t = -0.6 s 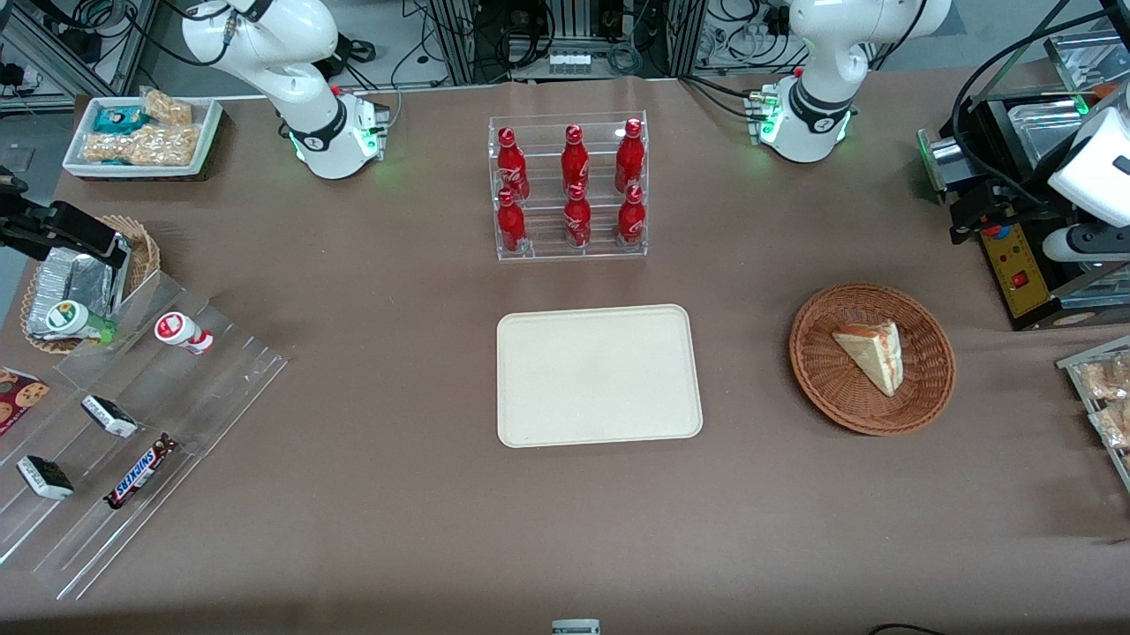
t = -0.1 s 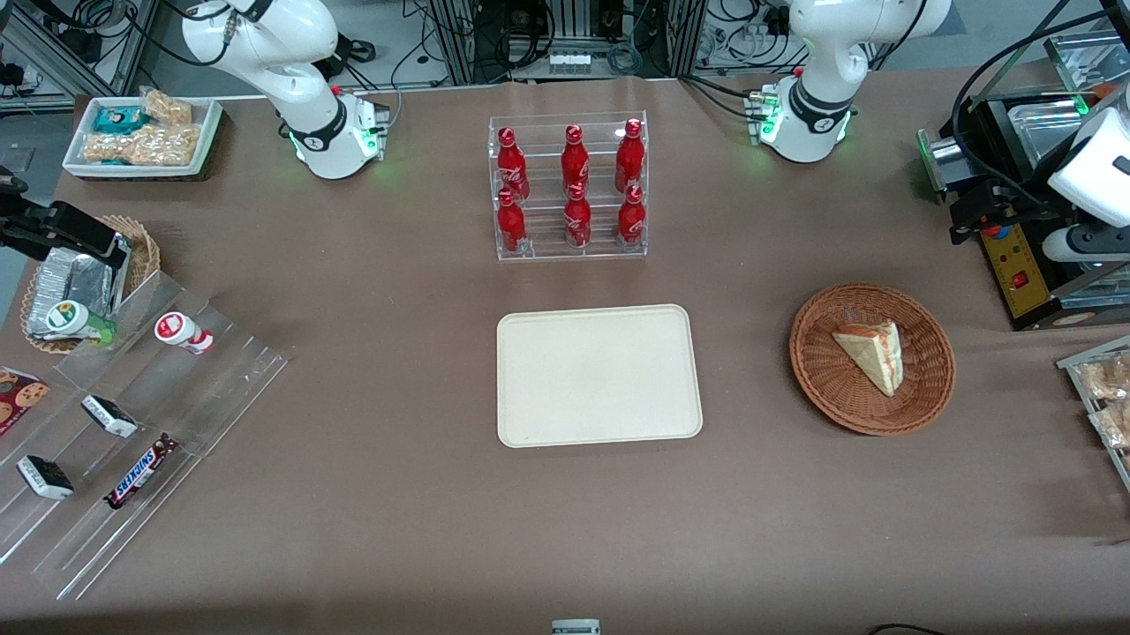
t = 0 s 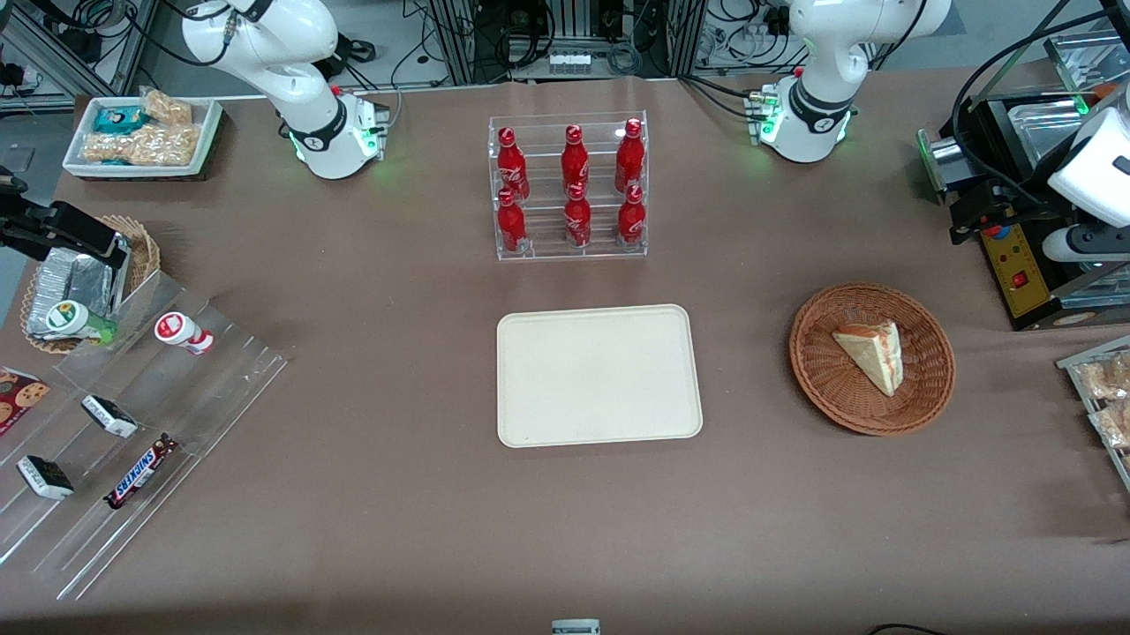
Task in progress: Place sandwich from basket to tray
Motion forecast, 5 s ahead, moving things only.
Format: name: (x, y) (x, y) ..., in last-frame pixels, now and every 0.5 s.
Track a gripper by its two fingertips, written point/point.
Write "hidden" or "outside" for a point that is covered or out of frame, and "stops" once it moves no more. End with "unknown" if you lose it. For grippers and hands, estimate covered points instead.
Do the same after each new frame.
triangular sandwich: (872, 355) (872, 355) (872, 355) (872, 355) (872, 355) (872, 355) (874, 355) (864, 355) (782, 363) (668, 383) (610, 387)
gripper: (957, 238)/(1035, 235) (947, 248)/(1022, 246) (923, 282)/(988, 279) (899, 308)/(953, 297) (894, 334)/(934, 304) (874, 343)/(906, 310) (867, 355)/(891, 327) (875, 348)/(885, 336) (784, 344)/(797, 337) (663, 366)/(671, 364) (602, 369)/(609, 368)

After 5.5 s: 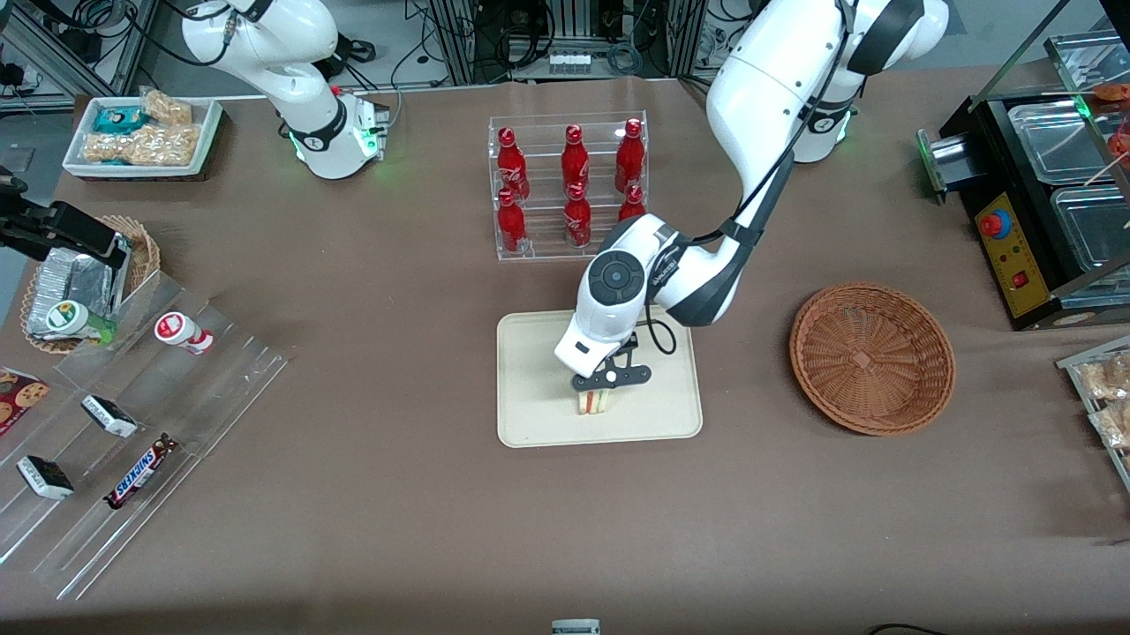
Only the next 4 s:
gripper: (591, 361)/(600, 360) (568, 369)/(609, 363) (606, 342)/(662, 330) (739, 357)/(795, 341) (854, 319)/(915, 309) (922, 286)/(989, 280) (951, 273)/(1025, 271) (955, 255)/(1030, 255) (946, 258)/(1020, 259)

